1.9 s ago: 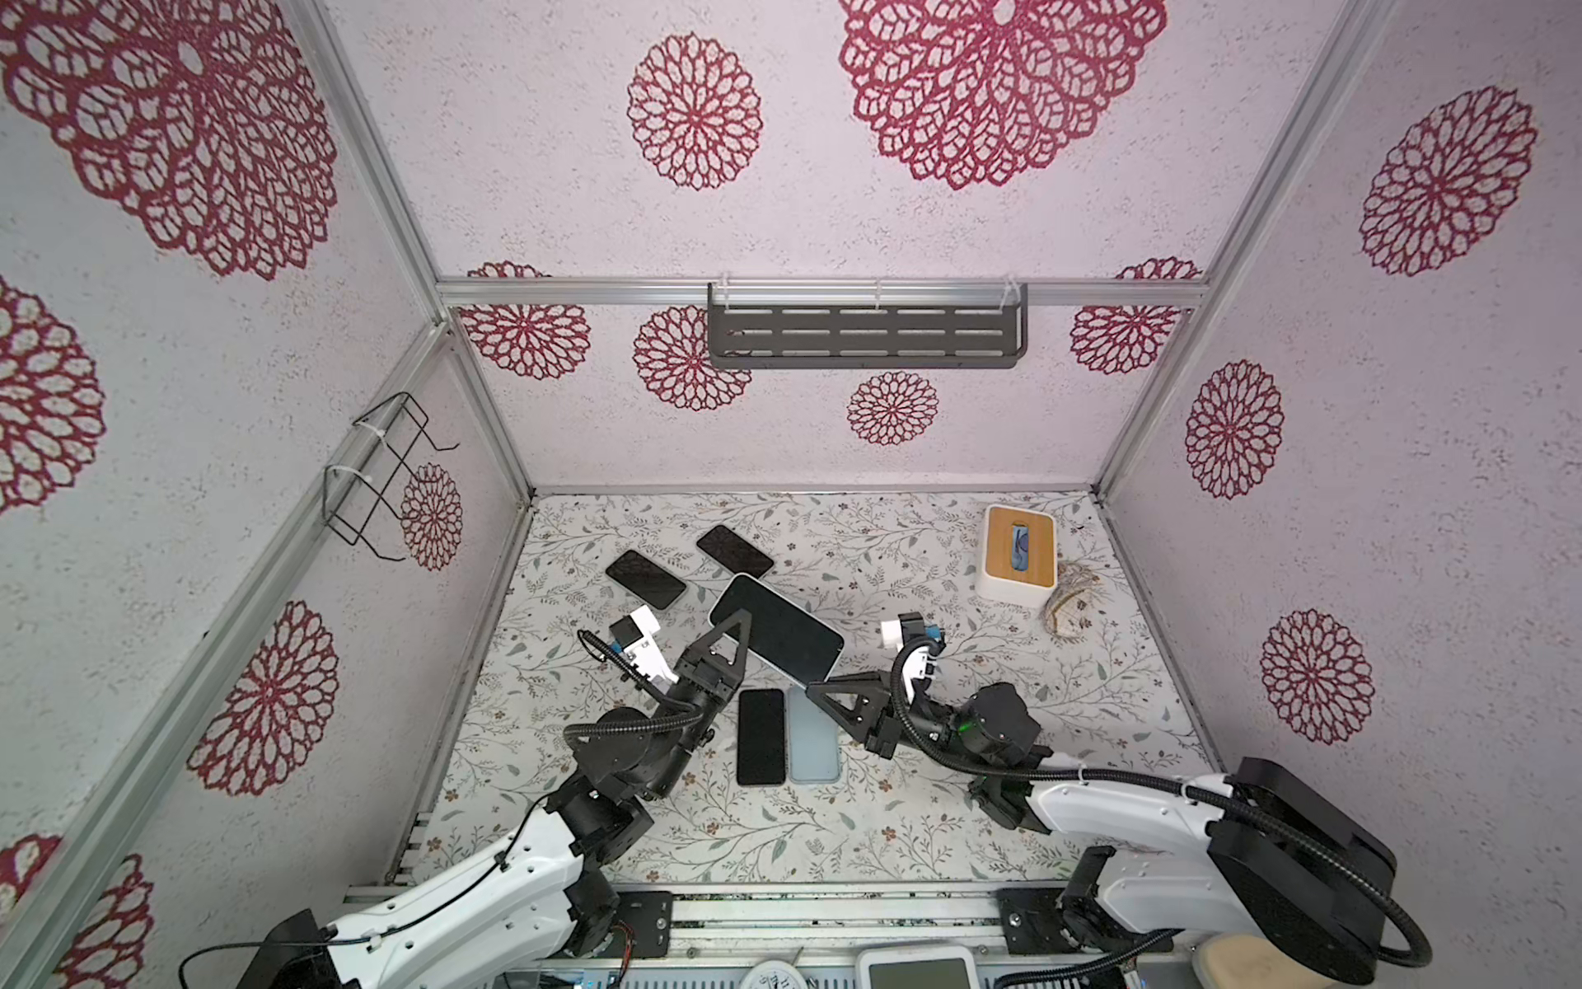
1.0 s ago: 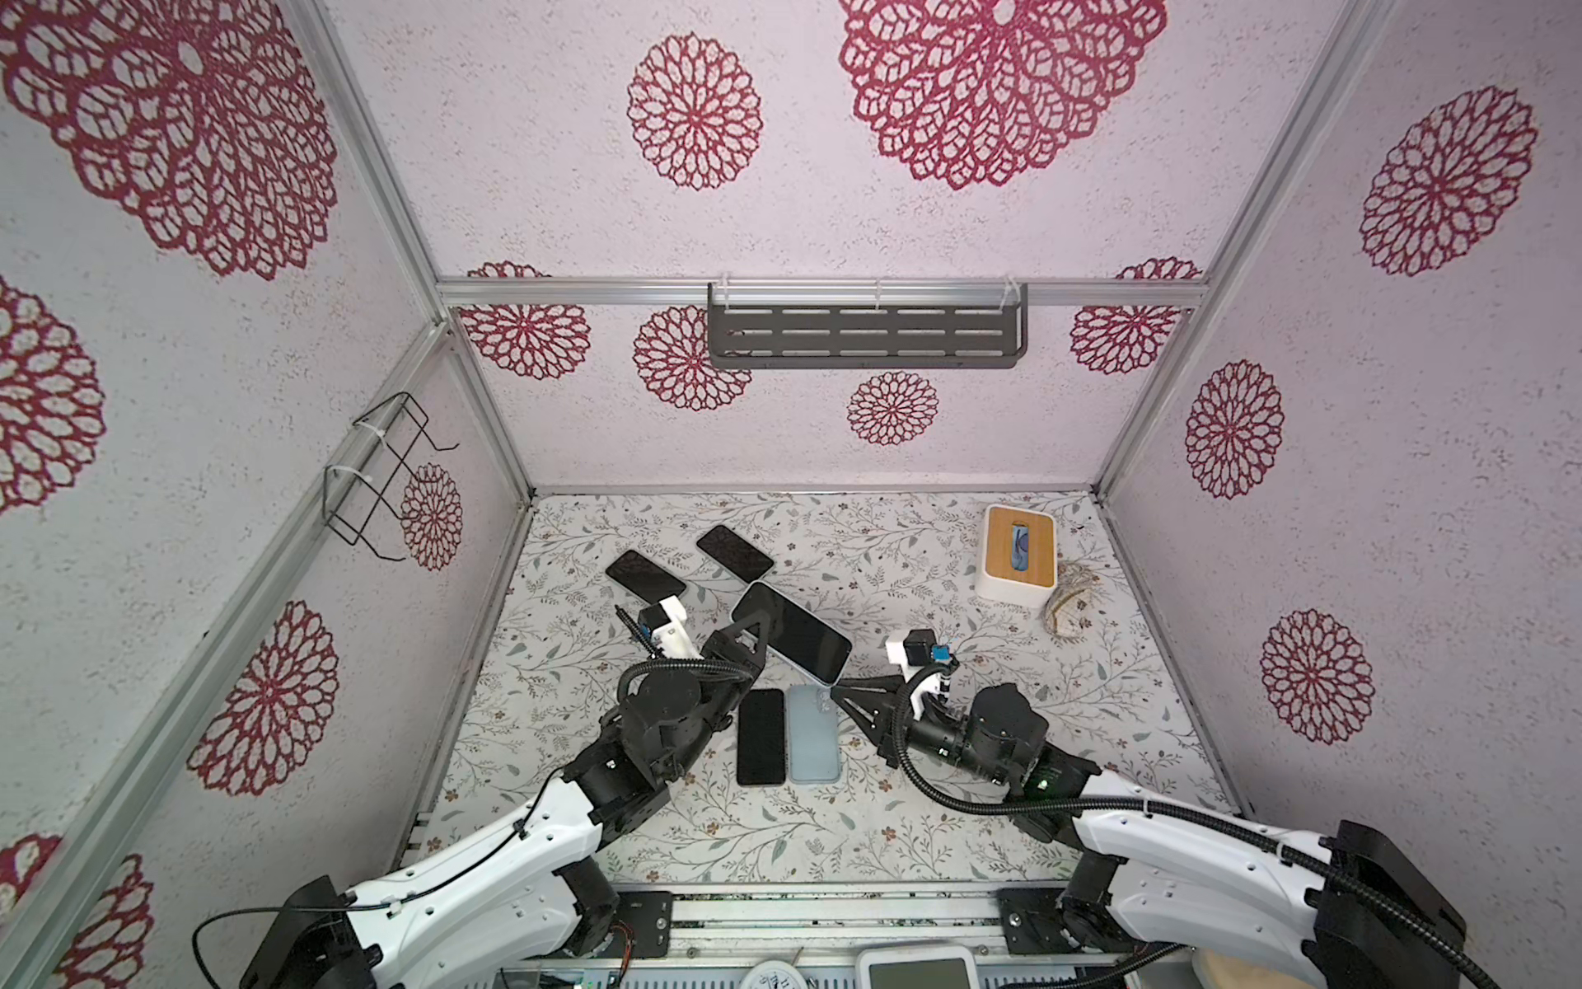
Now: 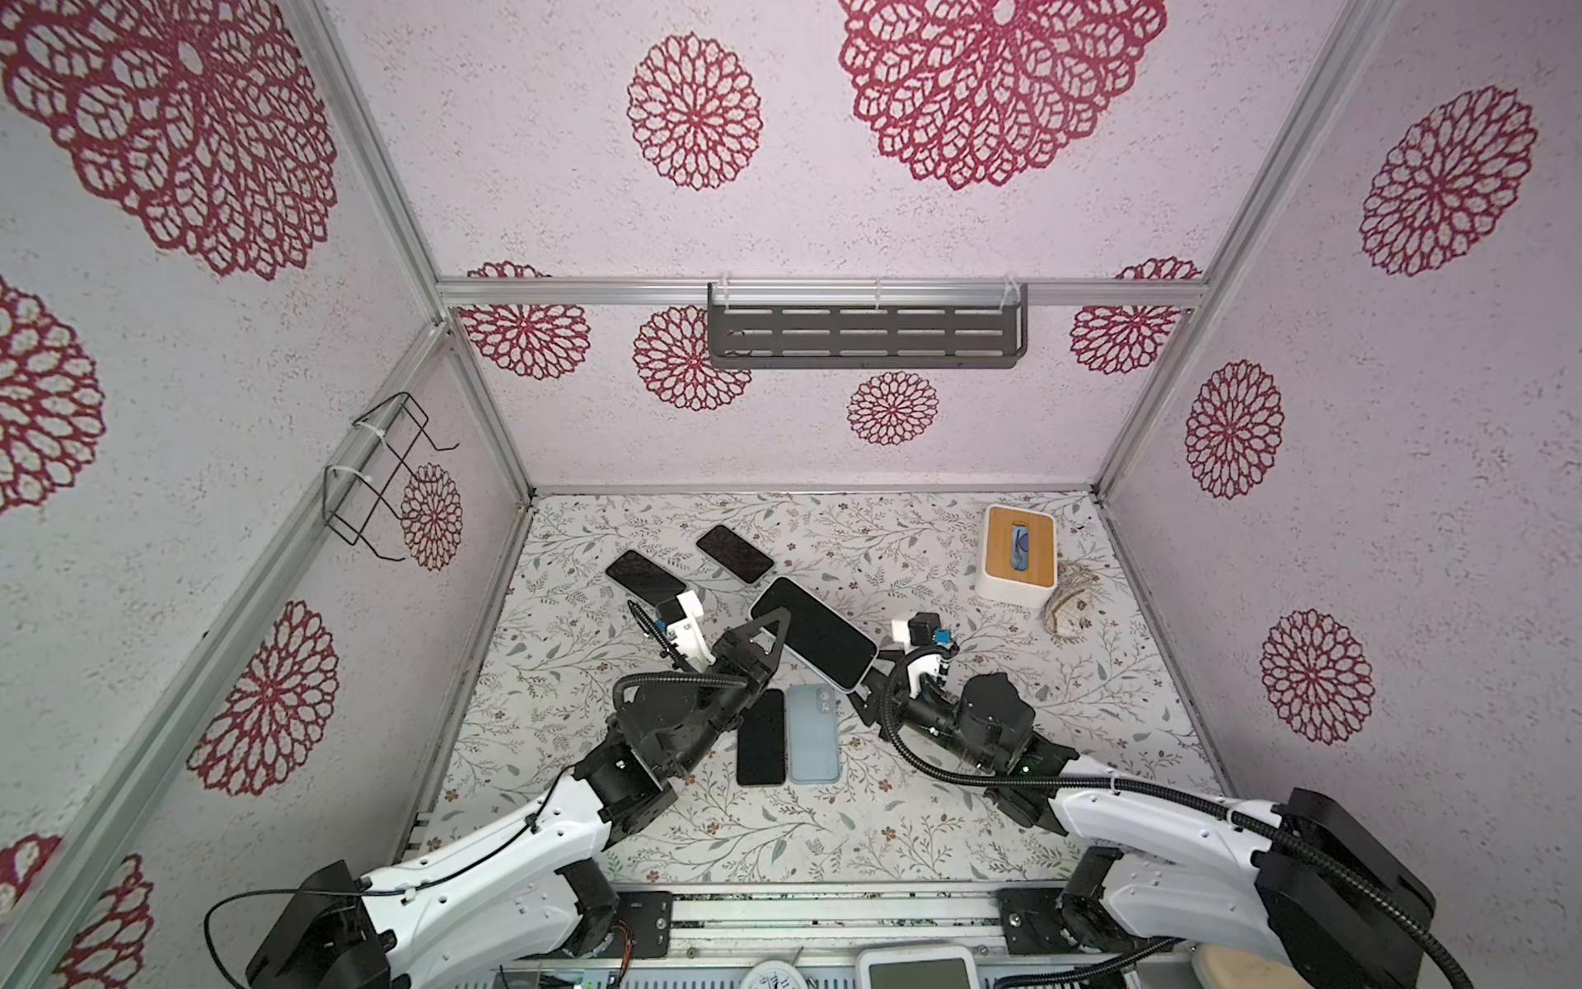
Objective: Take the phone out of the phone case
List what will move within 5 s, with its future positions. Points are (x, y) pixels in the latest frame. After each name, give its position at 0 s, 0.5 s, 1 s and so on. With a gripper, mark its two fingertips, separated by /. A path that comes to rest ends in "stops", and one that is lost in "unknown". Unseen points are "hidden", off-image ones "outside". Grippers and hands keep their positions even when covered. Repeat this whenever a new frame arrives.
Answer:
black smartphone: (813, 633) (809, 639) (807, 640) (806, 640) (808, 638) (803, 633) (802, 633) (799, 633) (806, 633) (797, 635) (773, 637)
light blue phone case: (813, 633) (809, 639) (807, 640) (806, 640) (808, 638) (803, 633) (802, 633) (799, 633) (806, 633) (797, 635) (773, 637)
robot's left gripper: (787, 618)/(788, 615) (780, 624)/(781, 620) (779, 625)/(780, 622) (779, 625)/(780, 622) (783, 625)/(784, 622) (777, 620)/(778, 617) (773, 619)/(774, 615) (775, 622)/(776, 618) (774, 622)/(775, 618) (788, 617)/(789, 614) (748, 585)/(751, 584)
robot's right gripper: (831, 670)/(849, 655) (833, 708)/(853, 673) (836, 709)/(847, 673) (834, 704)/(842, 680) (833, 698)/(838, 682) (829, 691)/(832, 681) (825, 691)/(829, 683) (824, 693)/(834, 679) (828, 685)/(841, 670) (850, 675)/(873, 662) (865, 716)/(892, 672)

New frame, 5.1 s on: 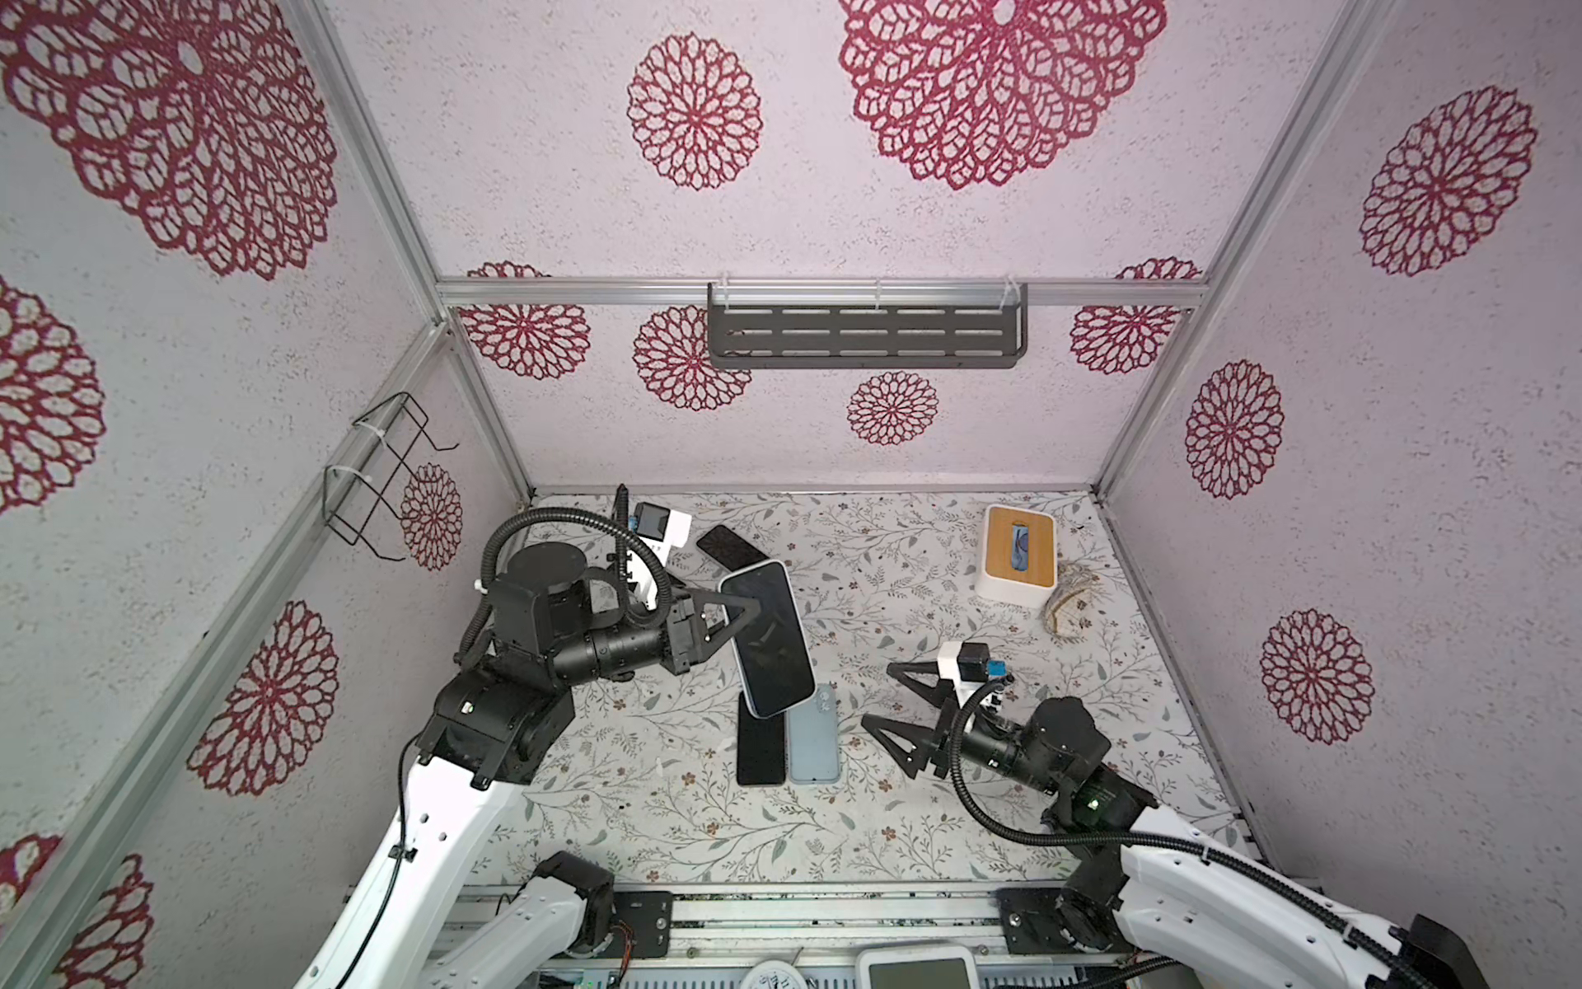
black smartphone: (769, 638) (784, 670) (798, 688) (808, 685) (812, 684) (814, 683) (816, 682) (827, 679) (839, 675) (841, 667) (826, 643)
light blue phone case: (769, 638) (784, 670) (798, 688) (808, 685) (812, 684) (814, 683) (816, 682) (827, 679) (839, 675) (841, 667) (826, 644)
robot's left gripper: (753, 605)/(757, 606) (795, 668)/(799, 672) (805, 653)/(809, 658) (811, 651)/(815, 656) (816, 650)/(819, 654) (819, 651)/(822, 655) (822, 651)/(825, 656) (840, 651)/(842, 654) (857, 636)/(860, 637) (843, 627)/(846, 627) (823, 601)/(825, 599)
robot's right gripper: (862, 720)/(886, 671) (833, 749)/(837, 708) (830, 761)/(827, 725) (825, 759)/(823, 731) (825, 755)/(822, 733) (823, 751)/(822, 743) (823, 752)/(823, 745) (831, 761)/(831, 753) (831, 744)/(831, 737) (848, 741)/(856, 708) (865, 728)/(874, 697)

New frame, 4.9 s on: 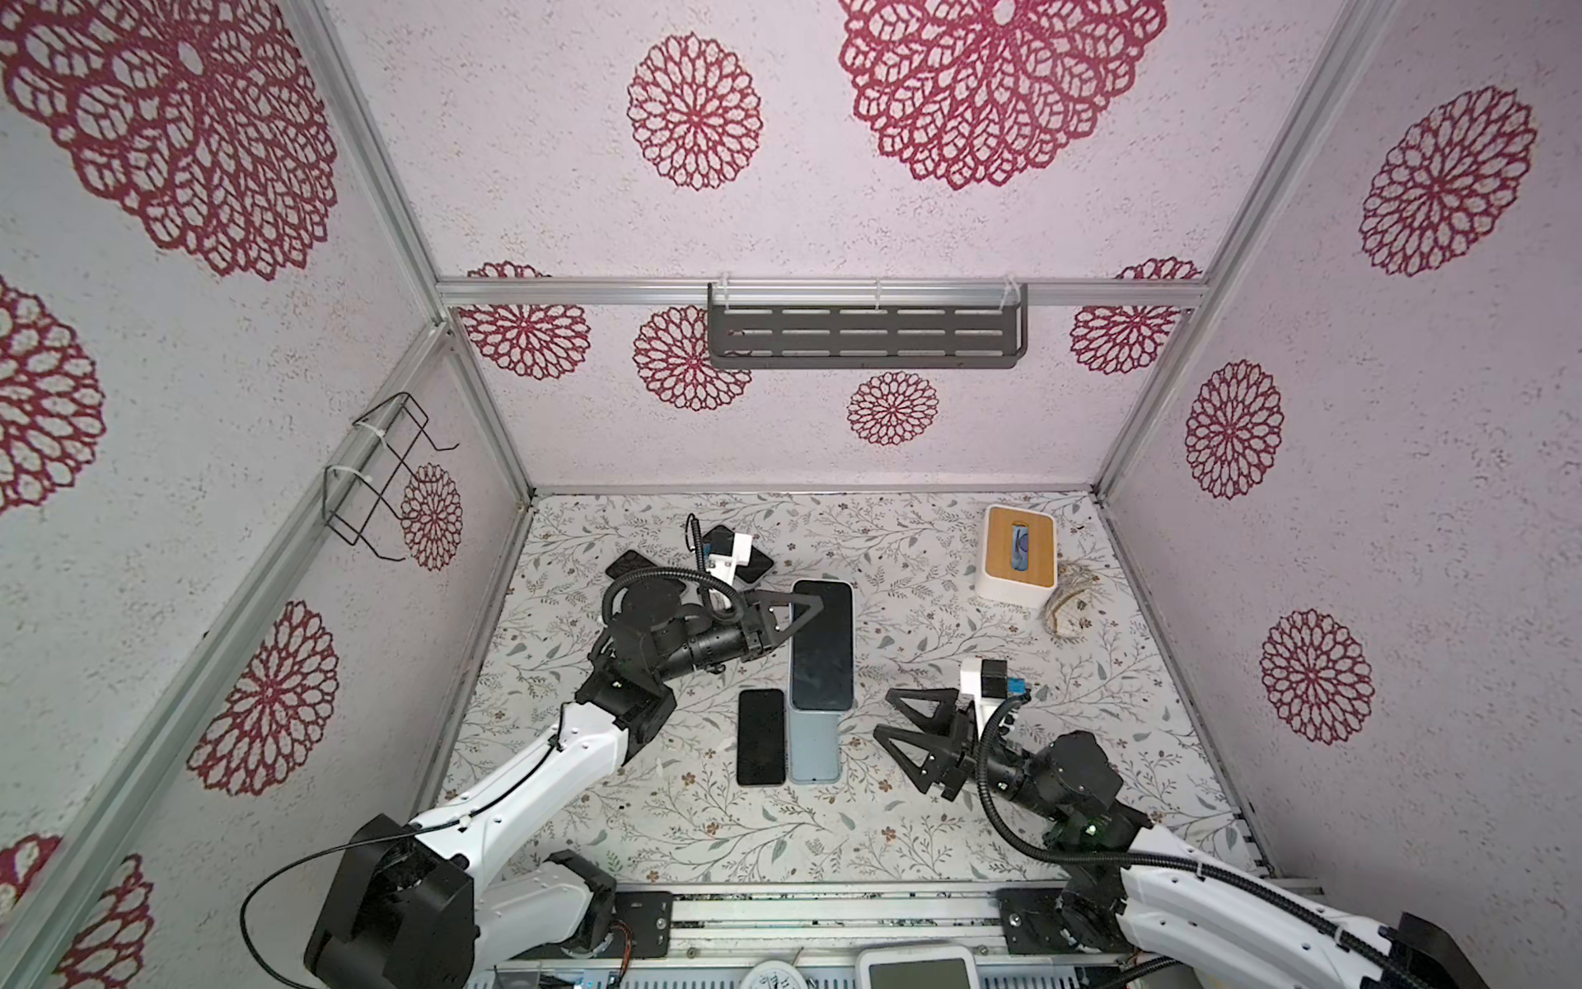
black smartphone: (823, 645) (838, 635) (843, 640) (848, 643) (852, 646) (856, 650) (862, 660) (870, 670) (873, 673) (874, 678) (875, 685)
light blue phone case: (823, 645) (838, 638) (843, 640) (848, 644) (852, 648) (856, 653) (862, 663) (870, 672) (873, 676) stops
robot's left gripper: (819, 606)/(821, 605) (831, 596)/(832, 593) (837, 598)/(838, 596) (839, 597)/(840, 595) (843, 595)/(843, 593) (852, 610)/(853, 608) (845, 626)/(861, 614) (823, 621)/(870, 625) (864, 687)/(907, 749) (865, 681)/(894, 734) (875, 686)/(891, 720)
robot's right gripper: (872, 733)/(884, 698) (855, 724)/(858, 698) (852, 718)/(854, 693) (849, 715)/(852, 691) (860, 703)/(861, 683) (872, 681)/(871, 675) (881, 689)/(881, 688) (885, 695)/(886, 696) stops

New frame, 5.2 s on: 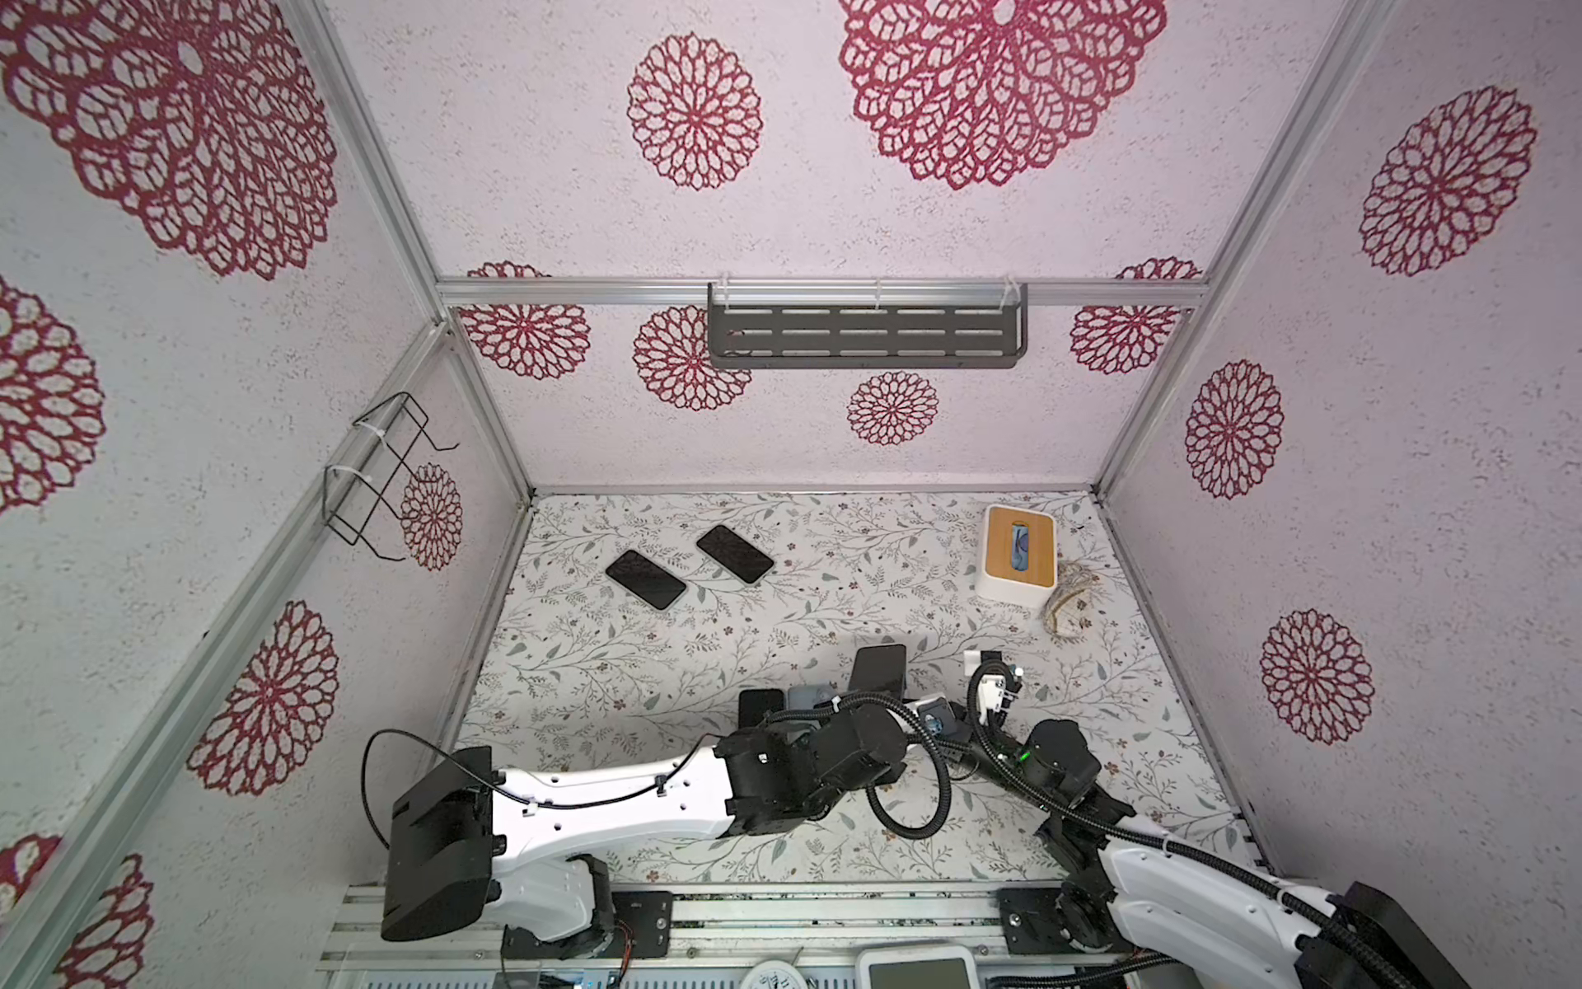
black smartphone: (875, 687) (880, 707) (873, 715) (866, 713) stops
light blue phone case: (878, 690) (885, 707) (892, 700) (910, 703) (923, 708) (929, 715) (929, 717) (932, 719) (934, 724) (934, 727) (920, 724)
robot's left gripper: (884, 693)/(895, 717) (890, 705)/(893, 712) (888, 697)/(891, 704) (877, 699)/(881, 705) (885, 723)/(886, 729) (886, 725)/(888, 731) (884, 719)/(886, 734) (884, 719)/(888, 740) (883, 723)/(891, 752) (876, 719)/(892, 770) (806, 681)/(859, 728)
robot's right gripper: (892, 704)/(892, 704) (894, 711)/(894, 712) (902, 723)/(903, 724) (930, 735)/(932, 736) (941, 745)/(943, 746) (945, 754)/(947, 755) (945, 758)/(947, 759) (946, 759)/(948, 760) (951, 767)/(953, 768) (951, 763)/(953, 764) (943, 750)/(945, 750)

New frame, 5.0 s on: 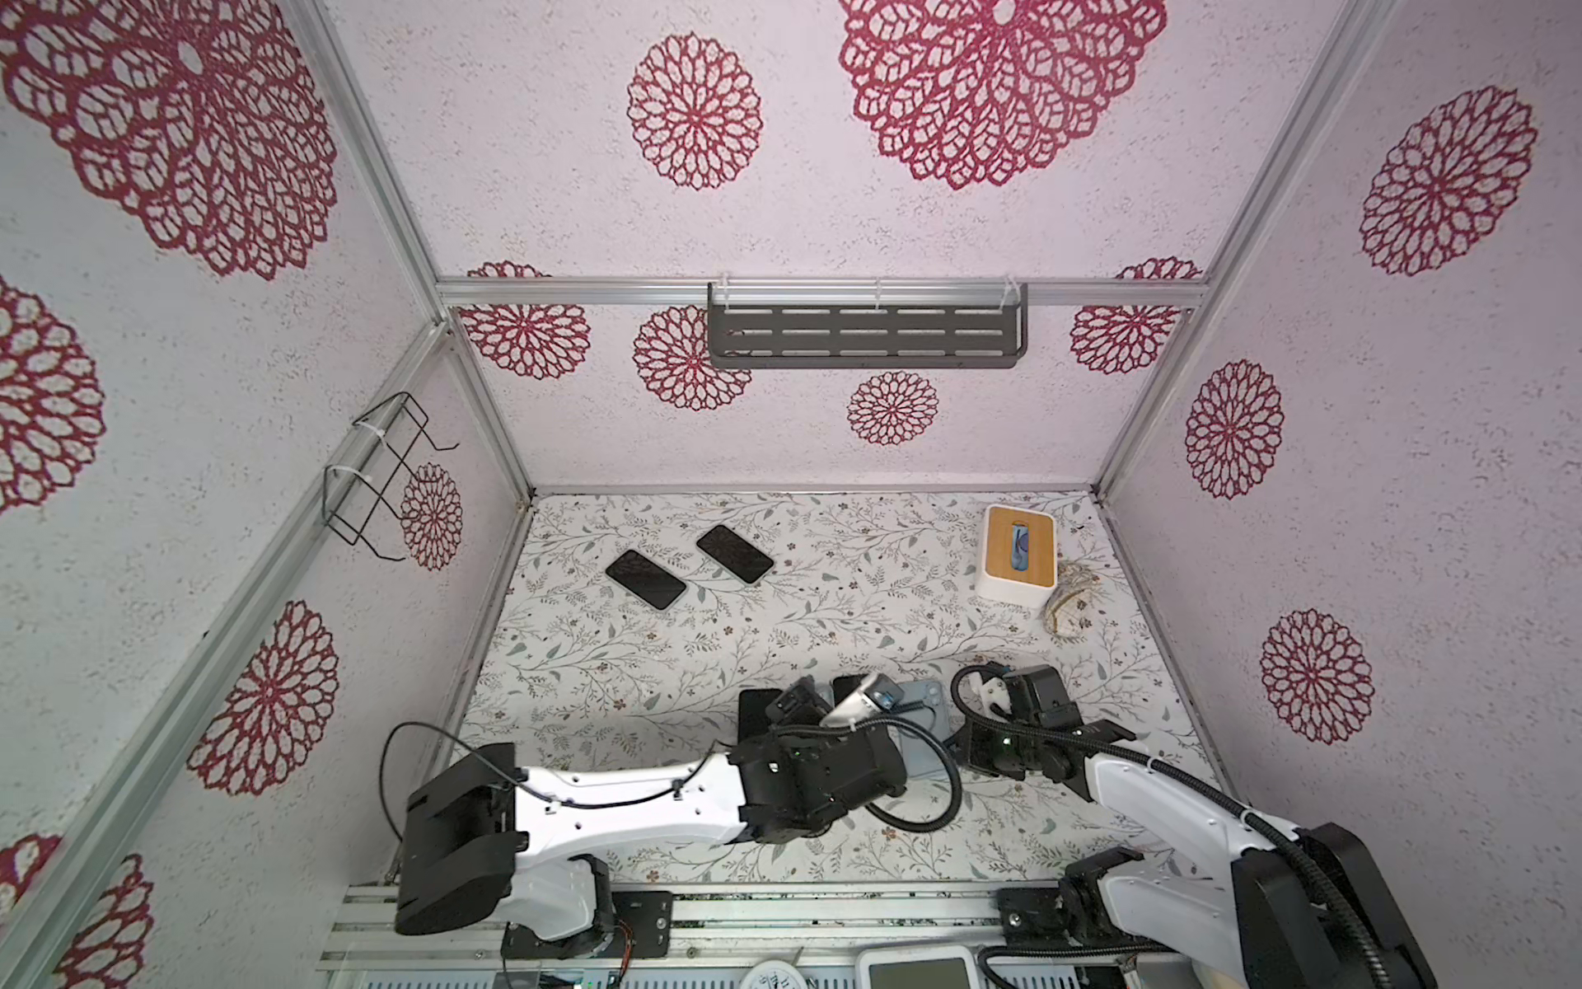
robot's left gripper: (806, 681)/(859, 728) (671, 656)/(744, 661) (631, 664)/(699, 649) (597, 639)/(649, 604) (614, 588)/(658, 551) (623, 605)/(664, 569) (631, 606)/(669, 569) (638, 604)/(676, 569) (630, 610)/(669, 577) (623, 608)/(659, 576) (619, 603)/(650, 573)
robot's right gripper: (943, 750)/(945, 750) (933, 735)/(935, 735) (918, 736)/(931, 737) (916, 694)/(969, 694) (889, 678)/(941, 669) (883, 679)/(934, 666) (879, 682)/(929, 668) (874, 685)/(922, 669) (869, 686)/(915, 669) (862, 691)/(906, 674) (856, 691)/(899, 675)

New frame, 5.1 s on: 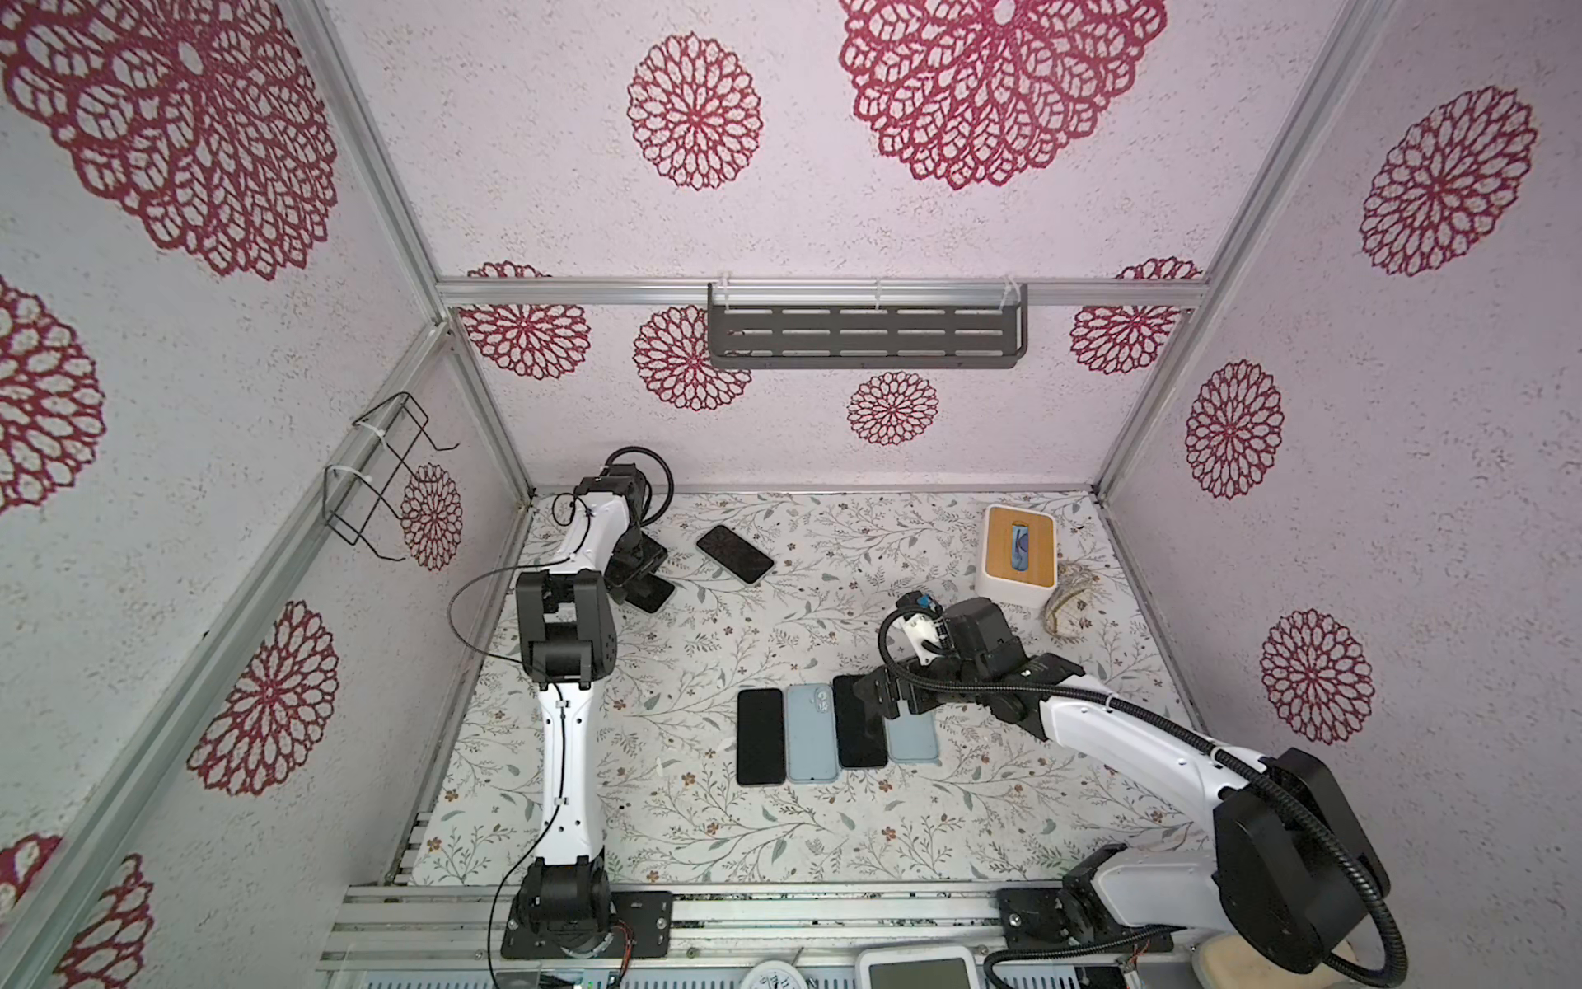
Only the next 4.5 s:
black smartphone in dark case: (638, 581) (640, 583) (650, 586) (688, 591) (729, 585) (763, 594) (787, 591) (820, 580) (853, 569) (848, 579)
robot's left gripper: (621, 602)/(650, 574) (625, 602)/(656, 574) (635, 603)/(667, 576) (678, 614)/(711, 587) (717, 592)/(752, 568) (751, 605)/(788, 583) (764, 609)/(800, 586) (755, 605)/(797, 579) (778, 567)/(804, 560) (823, 575)/(829, 563)
robot's right gripper: (856, 691)/(899, 675) (854, 690)/(896, 674) (846, 678)/(886, 667) (816, 624)/(852, 629) (788, 614)/(821, 622) (782, 615)/(807, 623) (791, 611)/(796, 613) (805, 617)/(808, 619) (873, 595)/(875, 596) (872, 606)/(873, 608)

